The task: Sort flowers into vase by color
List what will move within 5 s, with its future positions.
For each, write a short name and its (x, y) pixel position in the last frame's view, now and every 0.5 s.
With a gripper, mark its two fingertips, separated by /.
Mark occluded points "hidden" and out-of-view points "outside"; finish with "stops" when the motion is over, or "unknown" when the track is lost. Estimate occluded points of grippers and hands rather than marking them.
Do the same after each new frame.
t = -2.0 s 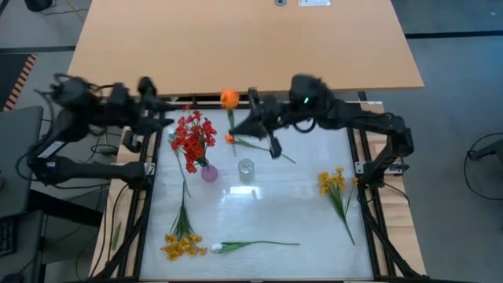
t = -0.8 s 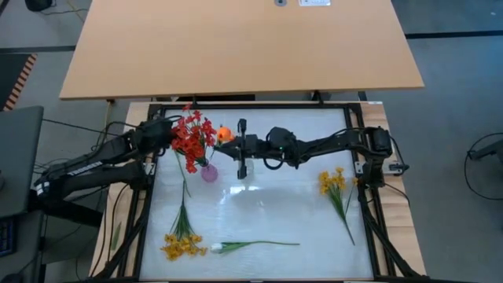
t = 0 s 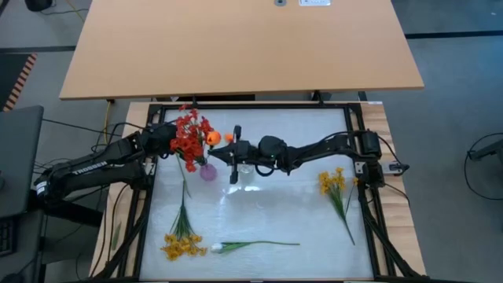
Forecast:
orange tulip: (253, 146) (253, 146) (253, 146) (253, 146) (253, 146) (253, 146) (254, 147) (256, 137) (252, 102) (238, 138) (212, 156)
robot's left gripper: (190, 140)/(194, 143) (193, 146)/(197, 148) (196, 146)/(200, 148) (196, 146)/(200, 148) (195, 145)/(199, 147) (196, 145)/(200, 147) (193, 144)/(197, 147) (175, 135)/(180, 138) (170, 130)/(174, 133) (188, 142)/(192, 144) (192, 147)/(197, 149)
robot's right gripper: (208, 153)/(208, 152) (206, 149)/(206, 149) (204, 152)/(204, 152) (207, 155)/(207, 153) (220, 161)/(221, 151) (257, 150)/(259, 141) (262, 153)/(264, 145) (266, 142)/(266, 142) (255, 108)/(255, 108) (231, 160)/(231, 160) (199, 171)/(199, 171)

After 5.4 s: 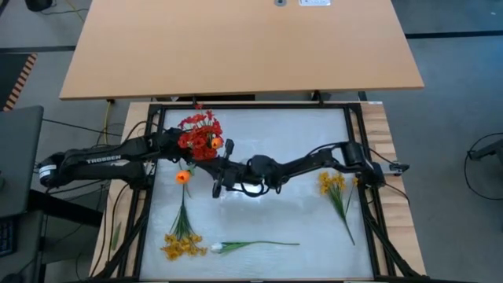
orange tulip: (215, 149) (216, 148) (219, 139) (223, 137) (228, 134) (229, 136) (227, 140) (227, 140) (228, 140) (227, 138) (222, 135)
orange tulip: (191, 170) (187, 173) (191, 154) (195, 148) (199, 141) (203, 136) (203, 137) (201, 143) (201, 144) (203, 141) (209, 139)
red flower bunch: (202, 138) (203, 138) (209, 130) (214, 128) (219, 126) (221, 128) (217, 135) (216, 138) (219, 139) (217, 138) (213, 134)
purple vase: (214, 168) (214, 168) (215, 167) (218, 166) (221, 165) (223, 165) (225, 166) (225, 166) (225, 166) (223, 165) (220, 165)
robot's left gripper: (193, 149)/(197, 152) (193, 150)/(198, 152) (193, 150)/(197, 152) (191, 151)/(196, 154) (191, 151)/(195, 154) (193, 152)/(197, 155) (209, 160)/(210, 167) (222, 157)/(224, 169) (232, 155)/(234, 166) (231, 158)/(232, 161) (219, 154)/(220, 157)
robot's right gripper: (195, 161)/(195, 161) (195, 164)/(195, 164) (199, 151)/(199, 151) (206, 141)/(206, 141) (207, 144)/(207, 144) (208, 138)/(208, 138) (209, 142)/(209, 142) (209, 146)/(209, 146) (209, 149)/(209, 149) (211, 147)/(211, 147) (215, 142)/(215, 142)

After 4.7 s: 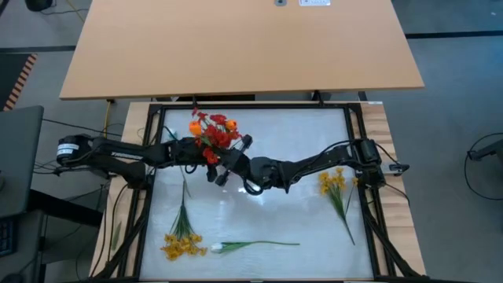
orange tulip: (204, 140) (212, 139) (215, 145) (217, 153) (215, 154) (212, 154) (210, 155) (209, 148) (218, 133) (218, 133) (216, 137)
red flower bunch: (216, 137) (210, 132) (209, 131) (210, 130) (211, 130) (211, 130) (213, 131) (213, 131) (212, 130) stops
robot's right gripper: (213, 147)/(213, 147) (213, 142)/(213, 142) (218, 151)/(218, 150) (217, 158)/(217, 158) (213, 157)/(213, 157) (211, 150)/(211, 149) (209, 153)/(209, 153) (211, 151)/(211, 151) (214, 139)/(214, 139) (213, 145)/(213, 145) (213, 146)/(213, 146)

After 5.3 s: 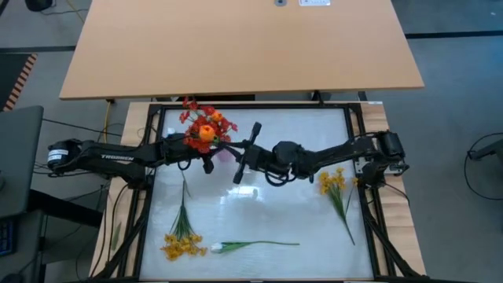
orange tulip: (215, 140) (215, 146) (217, 140) (229, 120) (247, 108) (210, 115) (197, 114) (198, 105) (200, 94) (199, 101) (198, 105)
robot's left gripper: (222, 142)/(224, 146) (219, 144)/(221, 149) (212, 144)/(216, 153) (195, 156)/(198, 165) (185, 172)/(178, 179) (189, 141)/(183, 151) (202, 148)/(197, 159) (199, 149)/(199, 150) (198, 155)/(198, 155) (202, 162)/(202, 162) (199, 161)/(199, 161)
robot's right gripper: (219, 143)/(219, 143) (222, 149)/(222, 149) (224, 143)/(224, 143) (234, 128)/(234, 128) (237, 124)/(237, 124) (203, 131)/(203, 131) (196, 130)/(196, 129) (195, 127)/(195, 126) (198, 111)/(198, 111) (197, 113)/(197, 113) (197, 135)/(195, 128)

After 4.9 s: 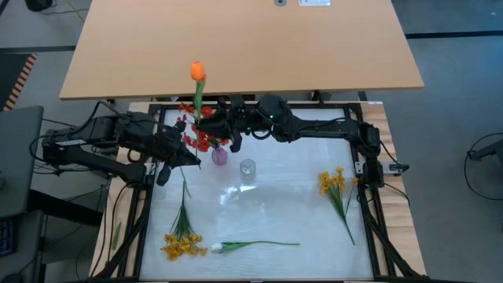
orange tulip: (198, 107) (196, 100) (197, 101) (200, 107) (217, 132) (228, 142) (231, 142) (232, 143) (234, 138) (237, 133) (233, 131)
robot's left gripper: (200, 162)/(200, 162) (201, 159)/(201, 159) (201, 158)/(201, 158) (197, 161)/(196, 165) (188, 163)/(187, 171) (198, 167)/(199, 174) (203, 159)/(205, 165) (206, 160)/(208, 166) (208, 149)/(213, 160) (216, 143)/(221, 154) (220, 141)/(225, 152)
robot's right gripper: (197, 127)/(195, 122) (197, 153)/(193, 141) (194, 148)/(193, 143) (199, 150)/(199, 150) (223, 153)/(222, 153) (216, 156)/(216, 155) (217, 155)/(217, 154) (222, 162)/(222, 161) (224, 148)/(224, 148) (218, 141)/(218, 141) (216, 138)/(217, 138)

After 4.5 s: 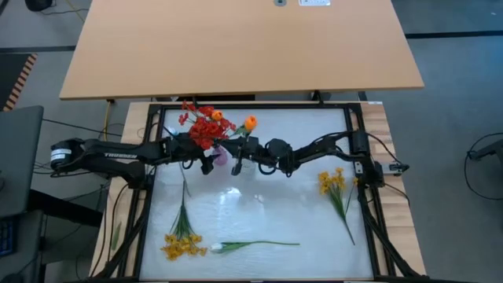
orange tulip: (218, 128) (219, 126) (220, 123) (220, 122) (221, 122) (220, 122) (219, 122) (217, 120) (223, 116) (232, 117) (235, 116)
orange tulip: (237, 133) (233, 131) (230, 129) (230, 127) (228, 128) (228, 128) (229, 126) (233, 124) (227, 134) (222, 134) (228, 125)
red flower bunch: (207, 127) (209, 126) (210, 125) (210, 124) (210, 125) (209, 125) (207, 124) (206, 123) (214, 116) (231, 115) (234, 113)
purple vase: (220, 156) (222, 154) (224, 152) (224, 151) (225, 152) (225, 153) (225, 154) (225, 154) (220, 152) (212, 152) (211, 152)
robot's left gripper: (216, 143)/(221, 154) (220, 141)/(225, 152) (221, 135)/(228, 146) (223, 139)/(226, 143) (224, 143)/(226, 147) (225, 144)/(228, 148) (224, 141)/(227, 146) (226, 141)/(228, 145) (220, 138)/(223, 143) stops
robot's right gripper: (218, 141)/(218, 141) (216, 138)/(217, 138) (218, 135)/(218, 134) (219, 132)/(219, 132) (219, 132)/(219, 131) (219, 133)/(219, 133) (219, 133)/(219, 132) (219, 132)/(219, 132) (217, 139)/(217, 139) (216, 141)/(216, 141) (222, 128)/(222, 127)

